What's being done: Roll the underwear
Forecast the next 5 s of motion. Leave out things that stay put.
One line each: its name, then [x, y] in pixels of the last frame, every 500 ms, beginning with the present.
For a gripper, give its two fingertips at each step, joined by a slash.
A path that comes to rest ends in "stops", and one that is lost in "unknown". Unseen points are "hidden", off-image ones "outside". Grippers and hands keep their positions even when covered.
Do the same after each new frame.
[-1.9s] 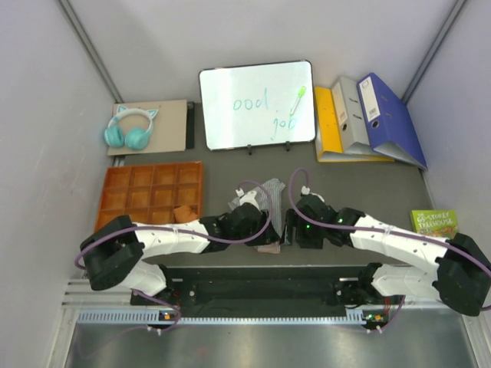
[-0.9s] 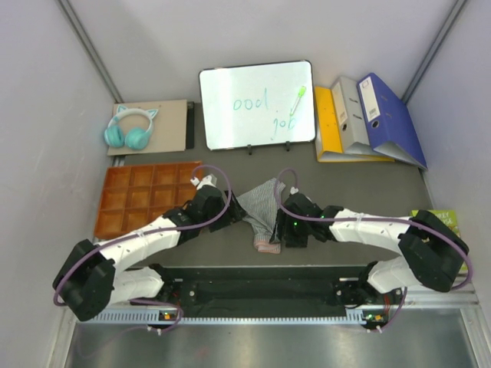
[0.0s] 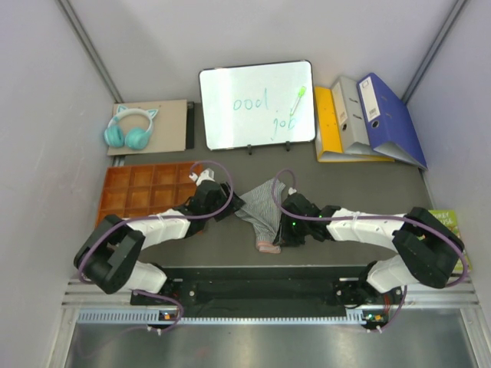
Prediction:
robot's left gripper: [232, 209]/[244, 202] [229, 208]/[239, 202] [237, 204]/[237, 204] [246, 192]/[246, 192] [262, 189]/[262, 189] [277, 185]/[277, 185] [280, 189]/[280, 189] [281, 181]/[298, 178] [251, 183]/[272, 178] [248, 231]/[268, 226] [247, 239]/[263, 232]
robot's right gripper: [275, 243]/[278, 244] [275, 243]/[277, 244] [275, 243]/[277, 244] [275, 243]/[277, 244] [275, 244]/[277, 244] [275, 244]/[277, 244] [275, 244]/[277, 244] [278, 239]/[291, 242] [281, 215]/[296, 219] [275, 212]/[286, 214] [281, 216]/[282, 216]

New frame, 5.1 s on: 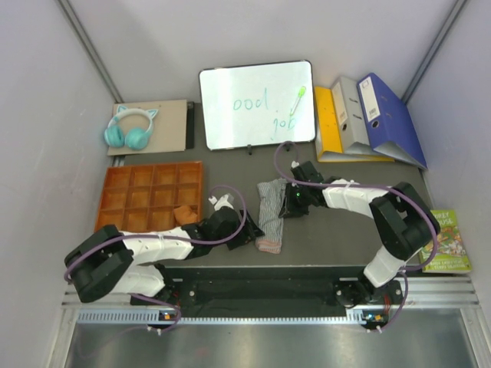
grey striped underwear: [270, 215] [271, 215] [270, 216] [270, 217] [271, 218] [271, 219] [271, 219] [268, 222] [261, 226] stops
robot's left gripper: [249, 240]/[263, 233] [258, 238]/[267, 233] [264, 240]/[264, 240] [265, 243]/[265, 243] [266, 244]/[266, 244] [266, 245]/[266, 245] [267, 246]/[267, 246] [260, 245]/[260, 245] [244, 251]/[244, 251] [242, 255]/[242, 255] [241, 256]/[241, 256]
robot's right gripper: [280, 216]/[282, 216] [280, 215]/[282, 216] [278, 210]/[285, 211] [268, 181]/[281, 182] [253, 186]/[265, 185] [255, 194]/[261, 192] [259, 190]/[262, 189] [266, 168]/[286, 167] [257, 242]/[272, 227] [242, 276]/[250, 253] [239, 277]/[245, 255]

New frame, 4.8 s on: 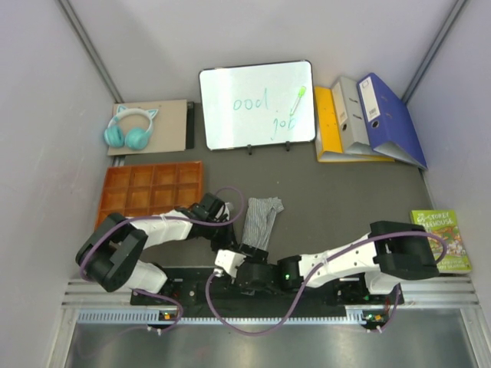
grey striped underwear: [259, 228] [258, 229] [257, 230] [256, 228] [255, 228] [255, 228] [255, 228] [256, 228] [263, 222] [266, 221] [268, 221]
robot's left gripper: [242, 256]/[242, 256] [240, 257]/[240, 257] [237, 256]/[239, 255] [218, 235]/[232, 229] [218, 232]/[229, 228] [226, 235]/[236, 232] [229, 243]/[239, 241] [237, 241]/[240, 240] [246, 236]/[249, 235] [252, 236]/[254, 235] [248, 237]/[262, 234]
robot's right gripper: [239, 277]/[246, 254] [240, 274]/[245, 258] [243, 264]/[243, 263] [241, 255]/[241, 255] [245, 248]/[245, 248] [247, 246]/[247, 246] [246, 245]/[246, 245] [246, 246]/[248, 244] [257, 241]/[272, 233] [262, 240]/[276, 239] [273, 239]/[274, 239]

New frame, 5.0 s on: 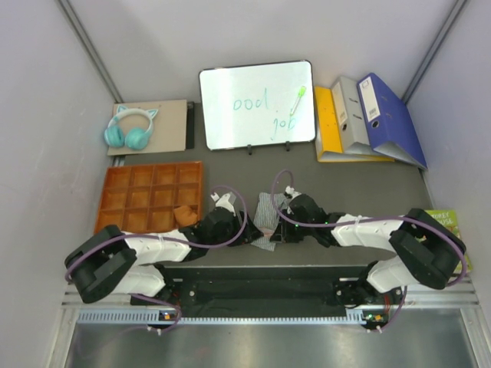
grey striped underwear: [268, 221] [268, 221] [267, 220] [269, 219] [271, 220] [272, 224] [272, 229] [271, 231] stops
robot's left gripper: [248, 237]/[262, 234] [244, 233]/[260, 232] [254, 230]/[260, 230] [262, 231]/[262, 231] [261, 233]/[261, 233] [259, 240]/[259, 240] [258, 245]/[258, 245] [257, 247]/[257, 247] [256, 250]/[256, 250] [256, 250]/[256, 250] [243, 244]/[252, 241]
robot's right gripper: [273, 239]/[274, 239] [272, 239]/[273, 239] [271, 239]/[272, 239] [272, 232]/[288, 229] [269, 252]/[281, 236] [262, 262]/[268, 247] [260, 256]/[264, 247] [258, 259]/[262, 250] [258, 263]/[262, 253] [257, 259]/[261, 252] [254, 256]/[256, 252]

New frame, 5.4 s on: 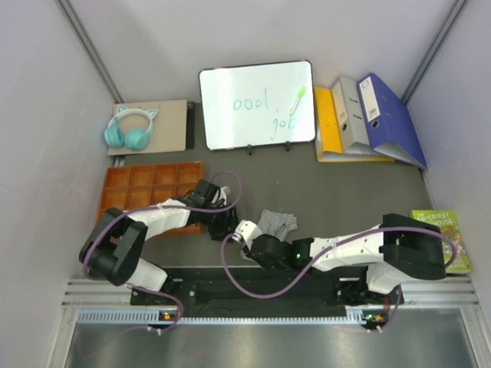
robot's left gripper: [234, 241]/[244, 237] [236, 246]/[245, 241] [247, 246]/[250, 244] [256, 248]/[256, 248] [257, 249]/[257, 249] [258, 249]/[258, 249] [258, 249]/[258, 249] [250, 246]/[260, 245] [247, 245]/[257, 243] [255, 245]/[255, 245] [259, 246]/[259, 246]
robot's right gripper: [254, 255]/[256, 252] [254, 255]/[256, 252] [253, 257]/[257, 251] [263, 270]/[278, 254] [277, 260]/[292, 261] [272, 257]/[284, 260] [273, 259]/[276, 260] [272, 257]/[273, 257] [272, 256]/[272, 256] [271, 255]/[274, 256] [257, 257]/[271, 245]

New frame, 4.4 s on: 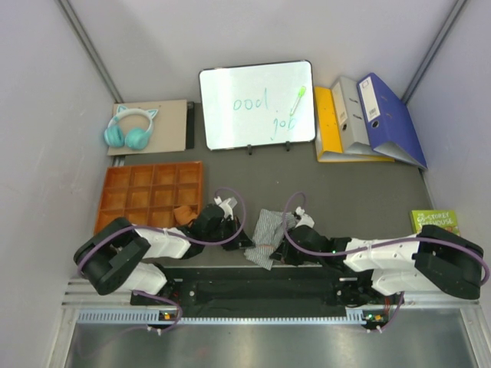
grey striped underwear: [270, 238] [272, 237] [274, 236] [274, 236] [274, 235] [274, 235] [273, 234] [275, 232] stops
robot's left gripper: [254, 245]/[254, 245] [259, 246]/[259, 246] [259, 246]/[259, 246] [259, 246]/[259, 246] [250, 244]/[260, 240] [232, 237]/[249, 233] [239, 232]/[254, 232] [249, 231]/[261, 231] [253, 235]/[263, 234] [259, 234]/[259, 234] [264, 232]/[264, 232]
robot's right gripper: [272, 255]/[272, 256] [260, 252]/[275, 243] [261, 266]/[270, 253] [264, 257]/[268, 252] [265, 255]/[265, 255] [265, 253]/[265, 253] [262, 249]/[262, 249] [264, 243]/[264, 243] [266, 241]/[267, 241] [266, 238]/[270, 238] [279, 226]/[293, 224]

